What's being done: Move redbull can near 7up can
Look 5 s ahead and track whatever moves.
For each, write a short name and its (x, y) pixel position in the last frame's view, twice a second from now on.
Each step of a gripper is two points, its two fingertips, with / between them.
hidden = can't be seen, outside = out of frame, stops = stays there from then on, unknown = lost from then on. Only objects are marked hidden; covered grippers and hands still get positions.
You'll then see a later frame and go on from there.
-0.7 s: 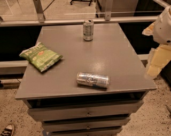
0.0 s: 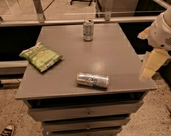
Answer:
silver and blue Red Bull can: (93, 80) (93, 80) (93, 80) (93, 80) (94, 79) (95, 76) (99, 72) (103, 68) (98, 61) (92, 53) (89, 46)
robot gripper: (143, 80)/(138, 37) (125, 85)/(126, 47) (107, 90)/(114, 57) (99, 91)/(110, 64) (98, 88)/(105, 70) (100, 83)/(102, 71) (105, 78)/(107, 67) (108, 74)/(111, 64) (104, 66)/(106, 57) (98, 57)/(100, 49) (94, 50)/(96, 43)

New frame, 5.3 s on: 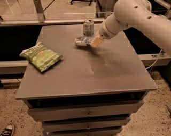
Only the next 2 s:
silver and blue Red Bull can: (86, 42) (89, 39) (91, 39) (92, 39) (94, 40)
robot gripper: (92, 46)/(94, 39) (95, 43)/(96, 36) (97, 43)/(102, 33) (100, 44)/(108, 30) (103, 45)/(114, 26)

